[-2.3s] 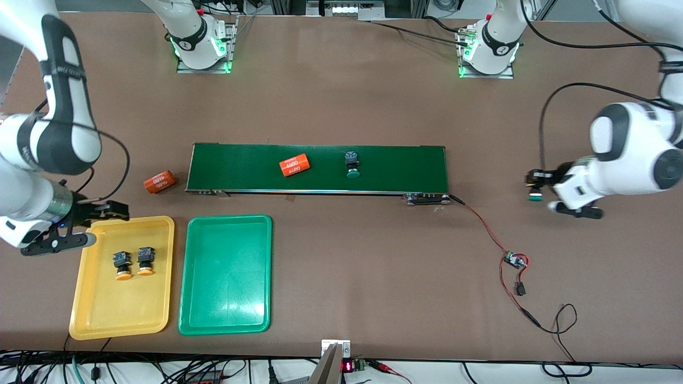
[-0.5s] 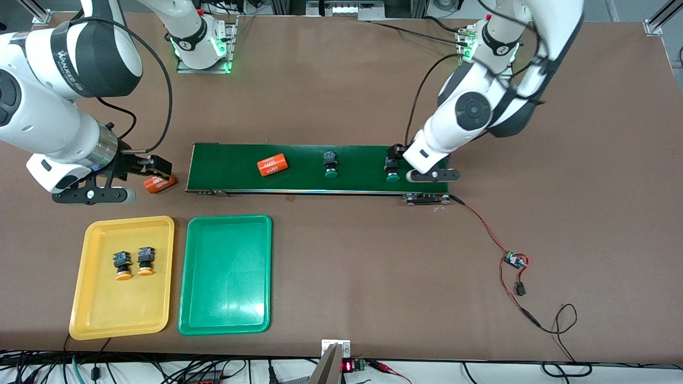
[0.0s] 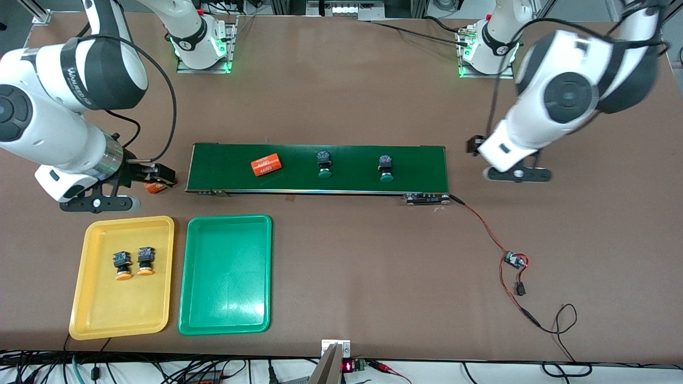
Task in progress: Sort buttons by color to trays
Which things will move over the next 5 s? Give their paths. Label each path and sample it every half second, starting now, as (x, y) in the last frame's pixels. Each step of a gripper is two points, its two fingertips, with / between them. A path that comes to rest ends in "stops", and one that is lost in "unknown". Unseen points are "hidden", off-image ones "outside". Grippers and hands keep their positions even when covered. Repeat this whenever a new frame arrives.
green push button: (324, 164) (318, 164) (312, 164) (306, 164) hidden hidden hidden hidden hidden hidden hidden
green push button: (385, 167) (379, 167) (373, 167) (367, 167) (361, 167) (356, 167) (350, 167) (344, 167) (337, 167) (331, 167) (326, 167)
orange cylinder: (266, 165) (260, 165) (254, 165) (248, 165) (241, 165) (235, 164) (229, 164) (224, 164) (219, 164) (216, 164) hidden
robot's left gripper: (473, 153)/(509, 154) (532, 142)/(571, 142) (576, 124)/(618, 122) (598, 132)/(641, 132) (595, 140)/(639, 142) (582, 141)/(627, 143) (566, 143)/(609, 147) stops
robot's right gripper: (130, 184)/(168, 184) (170, 178)/(206, 178) (242, 160)/(274, 158) (266, 151)/(297, 147) (278, 156)/(308, 151) (275, 163)/(303, 159) (272, 163)/(300, 160) (274, 163)/(288, 162) (266, 178)/(278, 177) (224, 216)/(237, 216) (208, 242)/(221, 241)

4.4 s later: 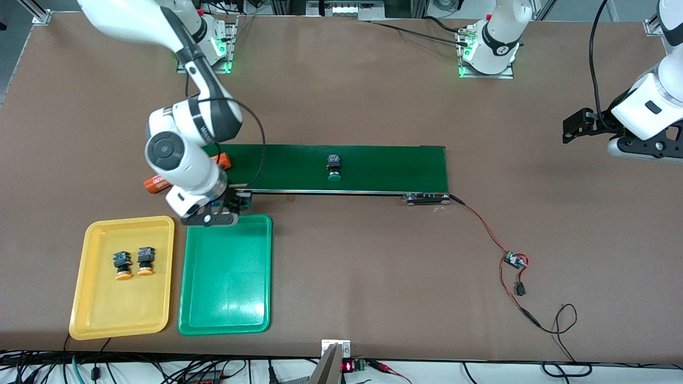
green push button: (333, 167) (327, 167) (321, 167) (315, 167) (309, 167) (303, 167) (300, 167) hidden hidden hidden hidden
orange cylinder: (216, 164) hidden hidden hidden hidden hidden (170, 187) (167, 194) (165, 201) stops
robot's right gripper: (231, 207)/(244, 207) (213, 237)/(227, 236) (208, 250)/(221, 248) (199, 256)/(224, 251) (204, 221)/(236, 218) (239, 186)/(271, 185) (250, 180)/(282, 179) (264, 168)/(295, 166) (265, 162)/(295, 160) (266, 162)/(294, 160) (270, 163)/(282, 162)

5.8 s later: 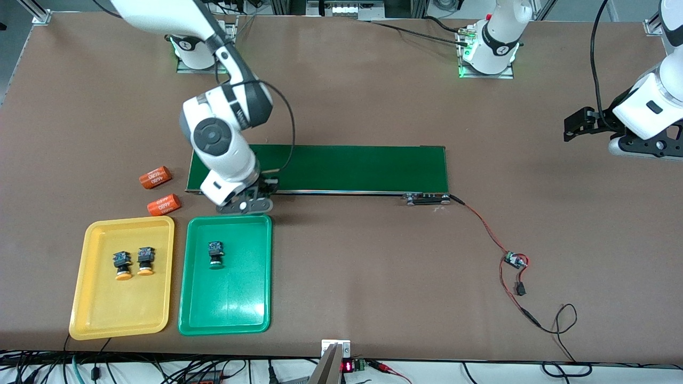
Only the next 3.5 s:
robot's right gripper: (252, 196)/(266, 195) (233, 235)/(247, 233) (238, 256)/(251, 253) (232, 261)/(254, 257) (192, 240)/(227, 236) (94, 202)/(135, 204) (12, 156)/(59, 158) (20, 139)/(65, 141)

